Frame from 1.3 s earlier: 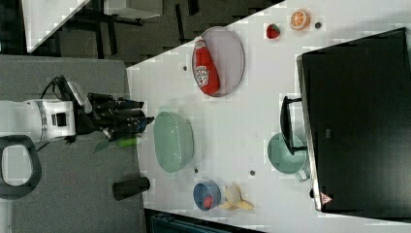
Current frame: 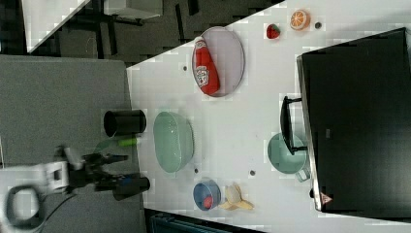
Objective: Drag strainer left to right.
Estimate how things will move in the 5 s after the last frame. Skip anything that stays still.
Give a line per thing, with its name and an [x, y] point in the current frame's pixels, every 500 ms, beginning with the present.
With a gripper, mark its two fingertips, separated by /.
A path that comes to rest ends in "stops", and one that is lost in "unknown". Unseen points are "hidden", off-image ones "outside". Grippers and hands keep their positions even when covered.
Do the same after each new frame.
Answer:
green oval strainer: [173, 142] [173, 143] [173, 144] [174, 145] [178, 145] [181, 144] [192, 141] [204, 139] [216, 138] [228, 138] [235, 138]
black robot gripper: [127, 157]/[134, 180] [143, 150]/[151, 175] [159, 143]/[167, 170] [173, 137]/[182, 165] [177, 134]/[183, 161] [181, 130]/[185, 156] [193, 127]/[196, 154] [206, 124]/[208, 151] [220, 121]/[222, 150] [235, 119]/[236, 149] [238, 120]/[240, 150]

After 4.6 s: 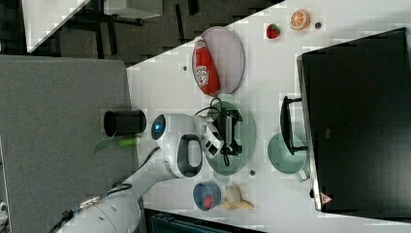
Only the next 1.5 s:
green oval strainer: [230, 138] [236, 138] [241, 138] [247, 138]

